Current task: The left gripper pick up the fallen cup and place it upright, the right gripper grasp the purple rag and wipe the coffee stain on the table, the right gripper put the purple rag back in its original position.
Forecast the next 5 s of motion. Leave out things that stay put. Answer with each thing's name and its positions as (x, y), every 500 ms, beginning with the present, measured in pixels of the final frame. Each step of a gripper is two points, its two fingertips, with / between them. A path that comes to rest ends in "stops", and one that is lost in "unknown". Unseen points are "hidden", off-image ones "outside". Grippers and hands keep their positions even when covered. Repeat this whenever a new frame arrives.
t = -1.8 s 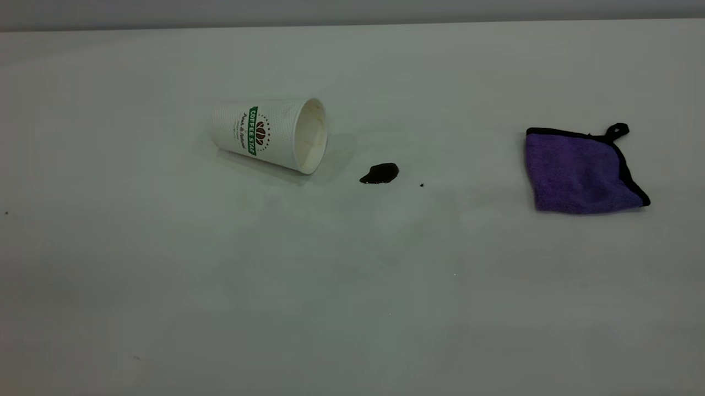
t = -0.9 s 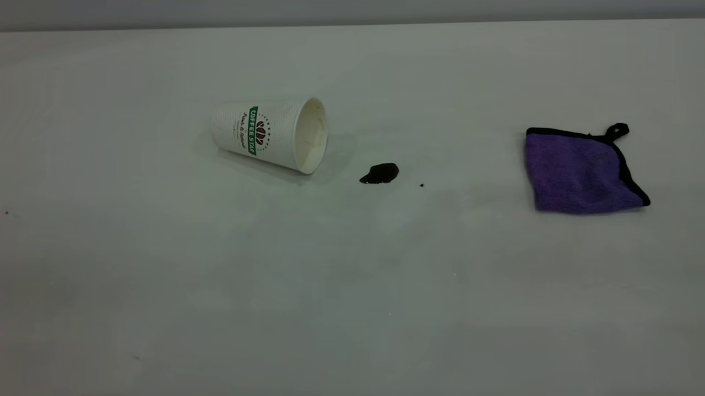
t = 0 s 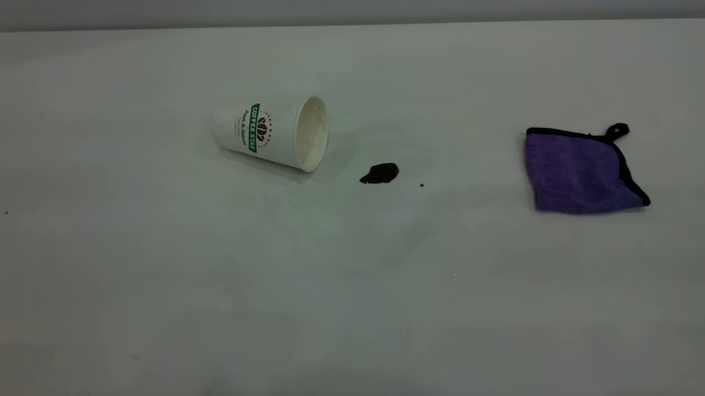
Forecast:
white paper cup: (274, 132) (274, 132) (274, 132) (274, 132) (274, 132) (256, 76) (232, 23) (217, 29) (250, 68) (268, 90) (268, 90)
robot's left gripper: outside outside outside (275, 26)/(321, 71) (283, 74)/(319, 117) (259, 72)/(265, 81) outside outside (230, 45)/(231, 45) (239, 59)/(255, 64) outside

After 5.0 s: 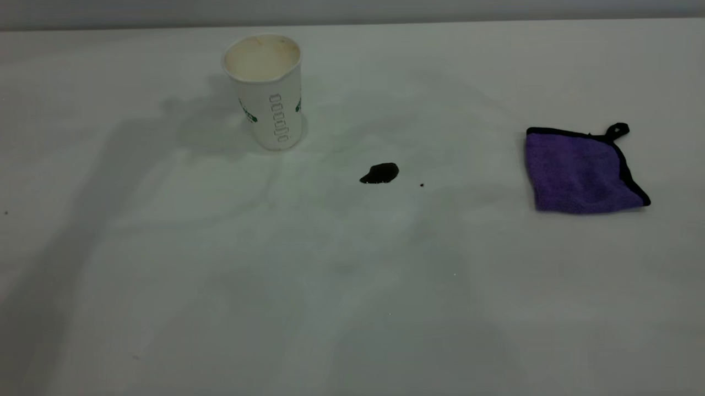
robot's right gripper: outside outside outside outside outside outside outside outside outside outside (633, 67)/outside

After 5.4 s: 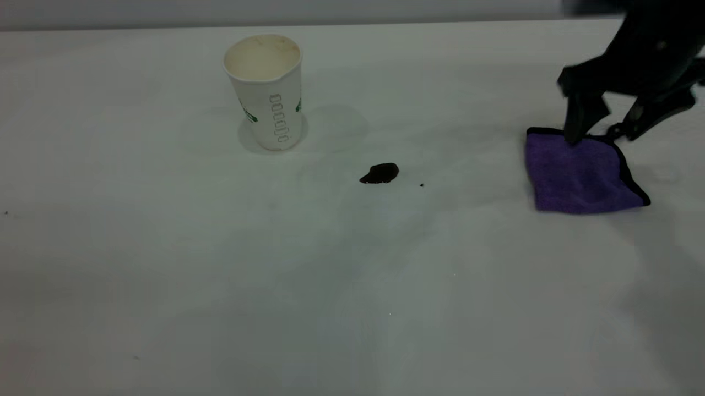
purple rag with black trim: (582, 172) (582, 172) (576, 169) (478, 135) (383, 166) (358, 178) (440, 181) (487, 174) (527, 163) (568, 152) (576, 150)
robot's right gripper: (574, 130)/(633, 124) (557, 161)/(609, 155) (584, 162)/(589, 161) (482, 111)/(486, 110) (389, 139)/(393, 138) (362, 159)/(366, 158) (459, 167)/(463, 165) (413, 160)/(417, 159) (545, 136)/(549, 135) (568, 109)/(615, 97) outside

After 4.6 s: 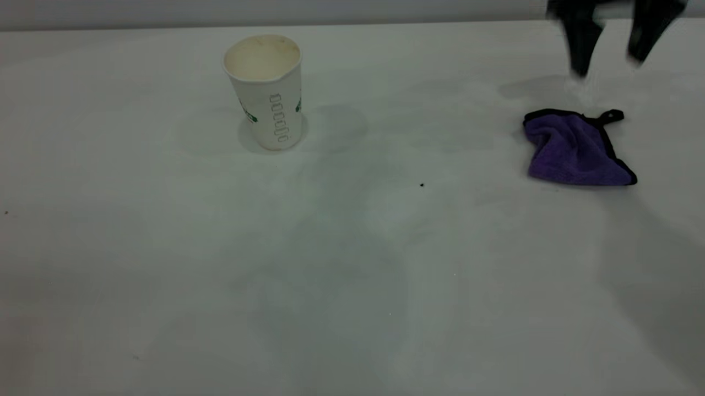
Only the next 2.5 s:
robot's right gripper: (579, 64)/(637, 49) outside outside outside outside outside

